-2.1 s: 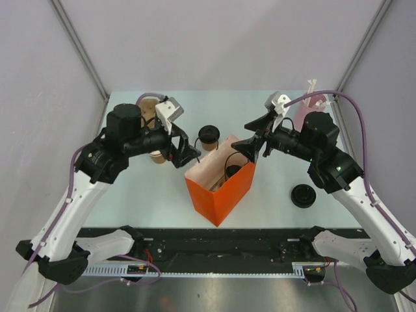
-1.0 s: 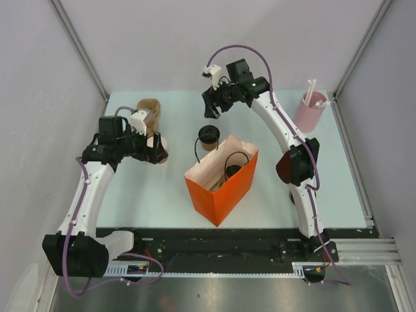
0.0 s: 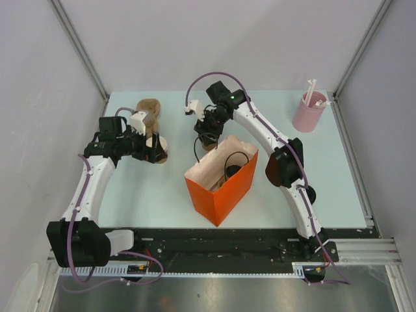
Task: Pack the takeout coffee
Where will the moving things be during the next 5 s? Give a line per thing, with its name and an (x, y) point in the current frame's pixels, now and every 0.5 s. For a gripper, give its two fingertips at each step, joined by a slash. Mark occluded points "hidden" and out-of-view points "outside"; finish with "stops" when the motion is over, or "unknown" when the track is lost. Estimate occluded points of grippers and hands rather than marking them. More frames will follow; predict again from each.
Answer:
brown coffee cup with black lid: (209, 138) (209, 138) (209, 138) (209, 138) (215, 119) (227, 93) (229, 116) (216, 154) (212, 170) (212, 175) (210, 177)
robot's left gripper: (150, 149)/(166, 155) (152, 149)/(168, 155) (155, 150)/(170, 155) (155, 150)/(170, 155) (153, 150)/(168, 156) (154, 148)/(169, 156) (172, 143)/(185, 158) (188, 155)/(196, 163) (195, 162)/(199, 167) (199, 167)/(199, 167) (198, 166)/(198, 166)
robot's right gripper: (206, 145)/(208, 135) (204, 149)/(206, 139) (205, 144)/(206, 139) (207, 141)/(207, 141) (210, 122)/(210, 122) (223, 90)/(223, 90) (235, 110)/(235, 110) (212, 163)/(212, 163) (209, 169)/(209, 169) (205, 175)/(205, 175) (198, 176)/(198, 176)

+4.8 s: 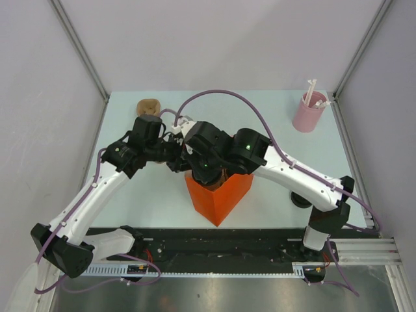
robot's left gripper: (198, 166)/(198, 166) (196, 165)/(196, 165) (196, 166)/(196, 166) (195, 164)/(195, 164) (193, 162)/(193, 162) (194, 164)/(194, 164) (192, 157)/(192, 157) (194, 150)/(200, 155) (200, 151)/(206, 157) (204, 156)/(204, 156) (199, 158)/(199, 158)
robot's right gripper: (197, 175)/(197, 175) (206, 176)/(206, 176) (207, 178)/(207, 178) (215, 186)/(215, 186) (218, 194)/(218, 194) (218, 197)/(218, 197) (220, 203)/(220, 203) (219, 203)/(219, 203) (220, 205)/(220, 205) (220, 205)/(220, 205) (223, 202)/(223, 202)

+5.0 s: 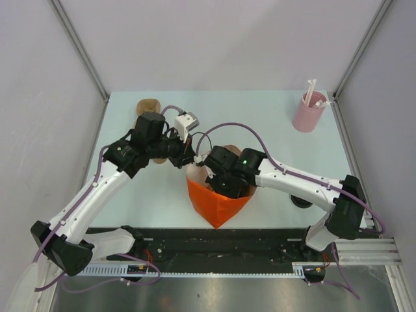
brown coffee cup with black lid: hidden hidden hidden (212, 192) (207, 189) (203, 188) stops
robot's left gripper: (199, 158)/(199, 158) (197, 158)/(197, 158) (198, 156)/(198, 156) (199, 156)/(199, 156) (199, 157)/(199, 157) (199, 157)/(199, 157) (200, 157)/(200, 157) (200, 158)/(200, 158) (200, 159)/(200, 159) (195, 152)/(205, 165) (190, 142)/(203, 160)
robot's right gripper: (223, 202)/(223, 202) (217, 207)/(217, 207) (214, 208)/(221, 202) (211, 191)/(223, 182) (206, 175)/(219, 163) (203, 162)/(217, 149) (210, 151)/(225, 138) (218, 143)/(234, 132) (201, 175)/(211, 162) (202, 169)/(215, 154) (211, 146)/(226, 133)

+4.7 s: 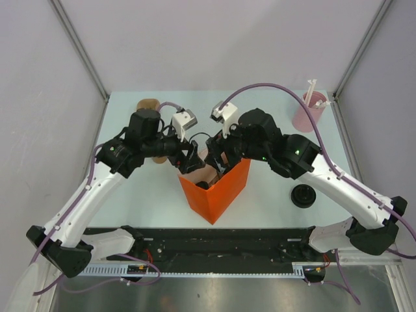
white wrapped straw: (309, 100) (309, 100) hidden hidden hidden hidden (309, 90) hidden (211, 145) (220, 141) (220, 148)
robot's left gripper: (193, 148)/(205, 164) (188, 140)/(202, 159) (168, 123)/(186, 140) (167, 134)/(183, 147) (178, 147)/(186, 154) (181, 149)/(187, 155) (185, 153)/(190, 159) (183, 154)/(189, 161) stops
robot's right gripper: (205, 159)/(219, 145) (218, 137)/(235, 126) (261, 107)/(276, 104) (286, 104)/(302, 101) (294, 101)/(307, 98) (303, 96)/(303, 96) (317, 76)/(317, 76) (295, 55)/(295, 55) (218, 128)/(218, 128) (241, 116)/(241, 116) (220, 131)/(220, 131)

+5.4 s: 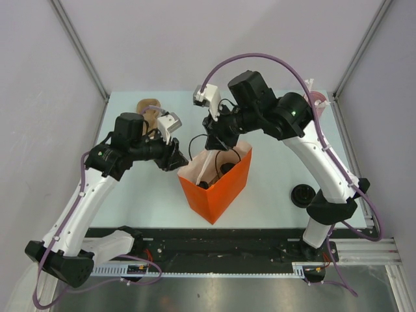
white wrapped straw: (206, 165) (211, 180) stops
white wrapped straw: (307, 100) hidden (307, 100) (307, 100) (307, 100) (310, 98) (295, 100) (256, 109) (217, 119) (210, 147) (203, 168)
robot's left gripper: (183, 155)/(188, 162) (183, 155)/(188, 162) (180, 153)/(187, 160) (177, 151)/(184, 158) (175, 149)/(182, 155) (175, 150)/(182, 156) (175, 150)/(182, 157) (172, 148)/(180, 156) (167, 151)/(176, 159) stops
robot's right gripper: (206, 146)/(208, 142) (241, 99)/(256, 88) (315, 80)/(326, 81) (310, 79)/(316, 79) (310, 85)/(312, 85) (311, 91)/(311, 91) (325, 68)/(325, 68) (312, 30)/(312, 30) (226, 95)/(226, 95) (207, 130)/(207, 130) (197, 147)/(202, 129)

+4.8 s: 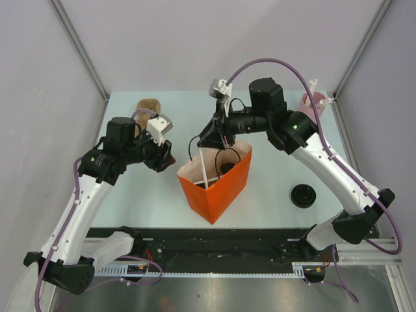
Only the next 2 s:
robot's left gripper: (165, 151)/(175, 159) (158, 147)/(170, 156) (136, 152)/(155, 158) stops
robot's right gripper: (197, 144)/(199, 136) (228, 105)/(245, 90) (287, 130)/(311, 131) (288, 151)/(310, 154) (288, 148)/(310, 152)

